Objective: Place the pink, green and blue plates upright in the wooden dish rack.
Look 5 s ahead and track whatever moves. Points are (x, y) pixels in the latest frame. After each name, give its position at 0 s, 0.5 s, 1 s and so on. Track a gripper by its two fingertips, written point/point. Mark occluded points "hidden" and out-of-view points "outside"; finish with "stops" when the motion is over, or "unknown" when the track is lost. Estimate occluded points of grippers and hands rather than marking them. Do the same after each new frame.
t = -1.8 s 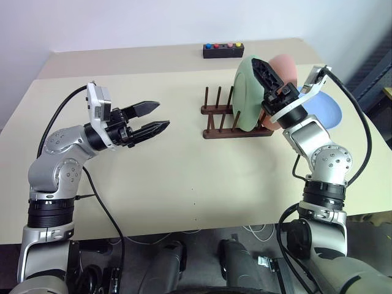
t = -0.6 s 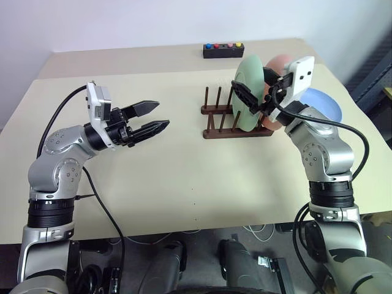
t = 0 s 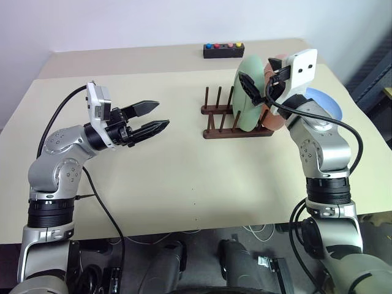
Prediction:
blue plate: (315, 109) (315, 109) (315, 109) (315, 109) (315, 109) (315, 109) (325, 107) (335, 116) (332, 118) (334, 115) (348, 101)
left gripper: (160, 103)/(170, 121) (160, 102)/(170, 120) (163, 103)/(173, 120) (178, 111)/(189, 128) (215, 131)/(227, 146) (236, 138)/(248, 157) (241, 140)/(252, 161) (239, 138)/(249, 159) (242, 134)/(253, 154) (250, 132)/(261, 152) (242, 123)/(255, 142)
right gripper: (269, 58)/(239, 72) (365, 31)/(329, 36) outside (334, 117)/(311, 129) (322, 122)/(300, 133) (315, 122)/(293, 132) (309, 124)/(301, 129) (309, 123)/(302, 127) (316, 118)/(297, 127) (322, 117)/(302, 127) (333, 95)/(327, 100)

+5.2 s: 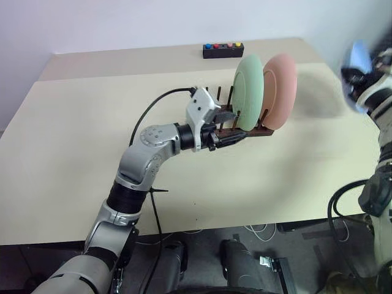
blue plate: (358, 77) (307, 23) (257, 17) (224, 40) (219, 56) (222, 69) (221, 81) (219, 92) stops
left gripper: (237, 115)/(249, 134) (203, 112)/(215, 129) (180, 112)/(193, 129) (172, 113)/(184, 130) (173, 113)/(185, 130) (173, 113)/(185, 130) (173, 113)/(185, 131) (173, 114)/(186, 132) (173, 113)/(185, 131) (172, 111)/(183, 129) (168, 111)/(179, 130)
right gripper: (344, 67)/(341, 70) outside outside (243, 15)/(241, 19) (229, 40)/(229, 45) (228, 57)/(228, 61) (225, 68)/(225, 72) (219, 73)/(220, 77) (232, 76)/(227, 88) (247, 81)/(236, 102) (262, 96)/(247, 126)

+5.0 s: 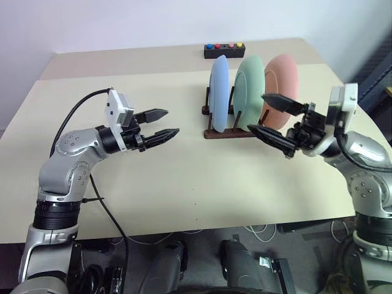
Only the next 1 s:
left gripper: (168, 111)/(179, 130) (150, 129)/(158, 148) (136, 145)/(141, 165)
right gripper: (262, 96)/(247, 126) (280, 119)/(267, 150) (295, 137)/(284, 169)

